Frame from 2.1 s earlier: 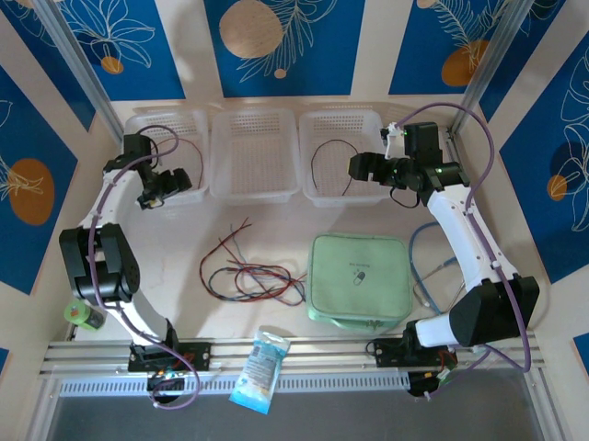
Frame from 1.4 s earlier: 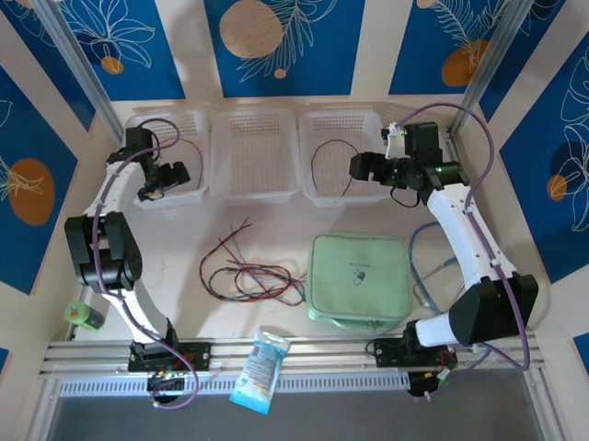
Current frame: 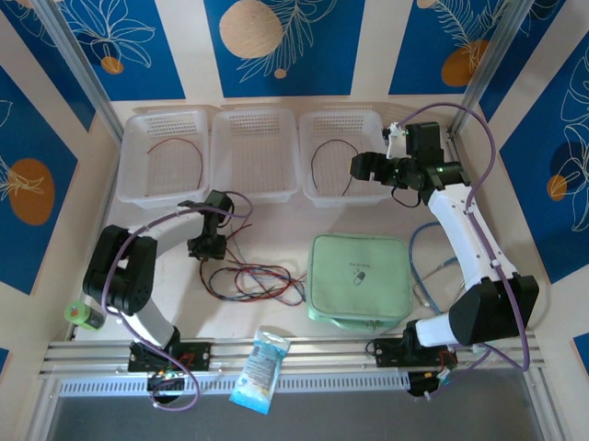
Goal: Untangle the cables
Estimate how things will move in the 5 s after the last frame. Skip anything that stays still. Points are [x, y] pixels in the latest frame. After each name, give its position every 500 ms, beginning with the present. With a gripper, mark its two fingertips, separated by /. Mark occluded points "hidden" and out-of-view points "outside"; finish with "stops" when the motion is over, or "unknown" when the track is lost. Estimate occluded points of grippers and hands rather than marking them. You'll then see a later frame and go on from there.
red cable: [237, 271] [240, 272] [240, 266] [240, 220] [250, 203] [262, 193] [275, 184] [268, 186] [269, 192] stops
black cable: [229, 267] [232, 268] [231, 261] [233, 208] [244, 192] [258, 185] [271, 179] [265, 181] [266, 186] stops
blue and black twisted cables: [250, 283] [250, 283] [251, 284] [256, 272] stops
robot's left gripper: [201, 254]/[215, 256] [212, 257]/[215, 257] [213, 245]/[213, 245] [216, 182]/[217, 182] [225, 132]/[225, 132] [254, 156]/[254, 156] [261, 159]/[261, 159] [253, 166]/[253, 166] [255, 175]/[255, 175] stops
robot's right gripper: [355, 167]/[379, 170] [357, 172]/[381, 175] [360, 190]/[384, 191] [356, 198]/[380, 199] [347, 181]/[370, 181] [327, 159]/[342, 157] [294, 144]/[306, 141] [279, 126]/[295, 127] [259, 127]/[273, 129] [250, 129]/[265, 131] [253, 129]/[269, 131]

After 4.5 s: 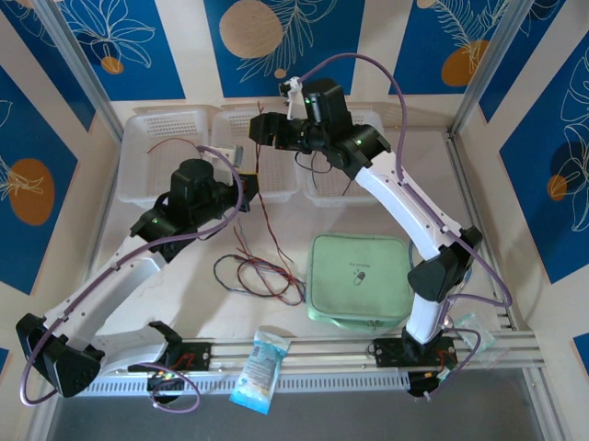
robot's left gripper: [257, 177]/[258, 177] [257, 179]/[257, 179] [258, 180]/[258, 180] [257, 181]/[257, 181] [254, 182]/[254, 183] [253, 184]/[253, 184] [247, 183]/[259, 186] [226, 157]/[238, 155] [254, 151]/[258, 147] [253, 136]/[255, 130] [258, 127]/[258, 122]
robot's right gripper: [250, 129]/[265, 131] [253, 129]/[269, 131] [249, 128]/[268, 129] [249, 131]/[267, 135] [246, 139]/[260, 143] [245, 143]/[255, 146] [251, 150]/[251, 150] [269, 138]/[269, 138] [260, 144]/[260, 144] stops

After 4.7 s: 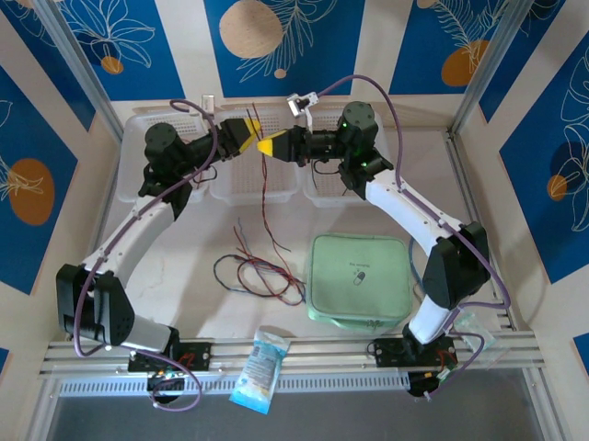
red cable: [270, 198] [270, 198] [264, 195] [258, 161] [236, 126] [189, 143] [164, 157] [170, 164] [171, 171] [173, 175] [168, 169]
black cable: [266, 183] [266, 183] [269, 181] [304, 150] [360, 121] [398, 144] [406, 133] [376, 109] [354, 143] [341, 163] [338, 160]
robot's left gripper: [257, 130]/[258, 124] [259, 127]/[259, 122] [252, 122]/[252, 122] [208, 109]/[208, 108] [158, 95]/[158, 95] [104, 108]/[105, 108] [112, 106]/[112, 105] [131, 128]/[131, 127] [133, 133]/[133, 133] [138, 134]/[138, 134] [130, 125]/[130, 125]
robot's right gripper: [258, 145]/[258, 145] [257, 145]/[257, 145] [265, 135]/[265, 135] [323, 115]/[323, 115] [429, 99]/[429, 99] [474, 121]/[474, 121] [447, 85]/[447, 85] [385, 53]/[386, 53] [348, 126]/[348, 126] [343, 172]/[350, 172] [338, 141]/[369, 143]

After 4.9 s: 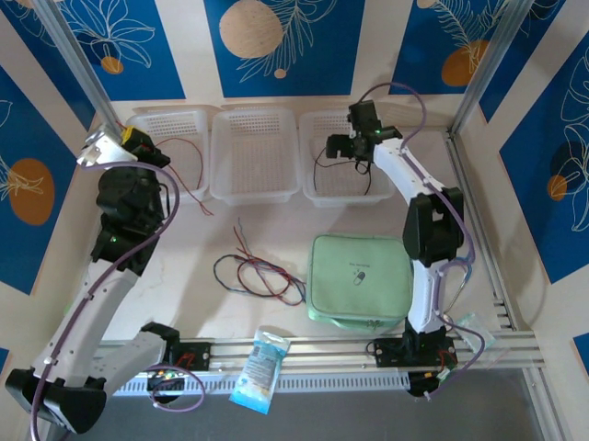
red cable: [168, 171] [168, 154] [172, 113] [175, 102] [173, 130] [166, 152] [166, 164] [168, 167] [170, 169] stops
robot's left gripper: [132, 129]/[132, 129] [123, 85]/[124, 85] [114, 10]/[115, 10] outside [144, 54]/[144, 54] [162, 114]/[162, 114] [172, 144]/[172, 144] [179, 160]/[179, 160] [169, 170]/[183, 169] [152, 150]/[184, 149] [171, 151]/[207, 152]
robot's right gripper: [336, 151]/[366, 152] [342, 132]/[372, 137] [336, 141]/[362, 146] [341, 144]/[367, 149] [345, 141]/[371, 147] [339, 143]/[365, 148] [338, 145]/[364, 150] [336, 145]/[362, 150] [333, 149]/[359, 153] [324, 153]/[351, 155] [303, 181]/[329, 180]

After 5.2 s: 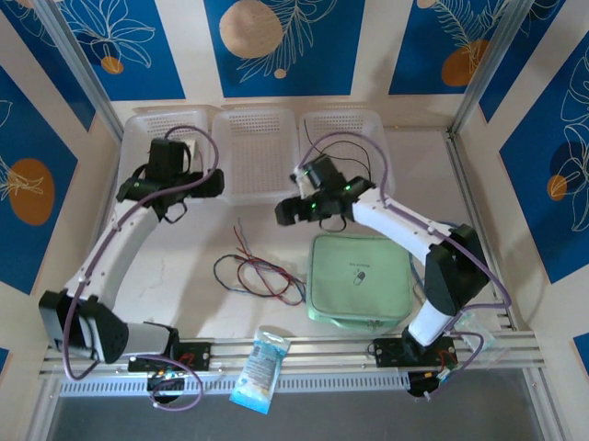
red cable: [260, 276] [260, 276] [260, 276] [262, 275] [266, 263] [273, 234] [279, 197] [288, 181] [296, 166] [309, 158] [324, 151]
black cable: [262, 277] [262, 277] [262, 277] [263, 277] [268, 265] [275, 236] [282, 198] [291, 183] [301, 167] [316, 158] [331, 152]
blue and black twisted cables: [255, 276] [255, 276] [255, 276] [255, 275] [257, 271] [261, 261] [263, 245] [267, 238] [271, 231] [268, 235] [264, 242]
robot's left gripper: [180, 180]/[215, 179] [180, 231]/[212, 223] [180, 237]/[210, 226] [181, 228]/[211, 215] [180, 228]/[210, 216] [184, 222]/[213, 209] [194, 222]/[221, 210] [228, 219]/[253, 209] [236, 231]/[261, 222] [241, 222]/[264, 219] [249, 212]/[252, 212]
robot's right gripper: [282, 216]/[305, 211] [256, 255]/[276, 255] [235, 265]/[250, 271] [239, 263]/[248, 267] [247, 264]/[248, 264] [256, 213]/[256, 213] [263, 178]/[263, 178] [268, 179]/[268, 179] [281, 152]/[281, 152] [311, 119]/[311, 119] [324, 116]/[324, 116]

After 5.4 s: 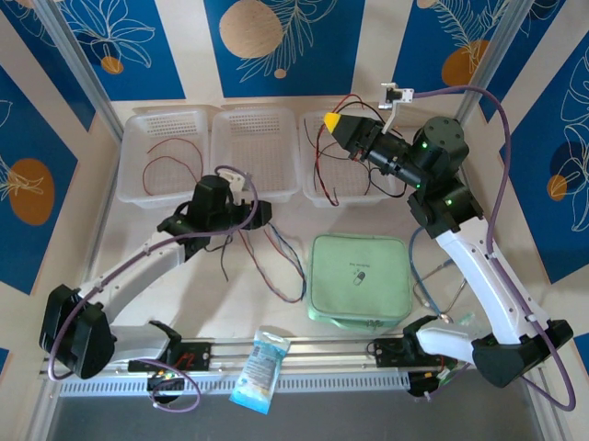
red cable: [335, 146] [328, 148] [325, 148] [329, 151] [322, 158] [309, 170] [301, 180] [301, 178] [299, 176] [294, 172] [292, 173]
black cable: [344, 147] [337, 148] [334, 149] [336, 152] [331, 159] [322, 168] [314, 176] [314, 175] [312, 175] [305, 181] [299, 188]
robot's left gripper: [251, 206]/[270, 208] [287, 200]/[302, 215] [320, 186]/[332, 207] [315, 184]/[328, 210] [275, 146]/[295, 168] [277, 140]/[293, 149] [290, 142]/[290, 142] [279, 137]/[291, 140] [283, 142]/[294, 143] [288, 144]/[289, 144] [288, 144]/[288, 144]
robot's right gripper: [329, 116]/[329, 116] [324, 115]/[324, 115] [318, 118]/[318, 118] [323, 125]/[323, 125] [314, 141]/[314, 141] [292, 183]/[292, 183] [289, 189]/[290, 189] [292, 183]/[292, 183] [288, 185]/[288, 184] [288, 196]/[291, 172] [297, 174]/[306, 165]

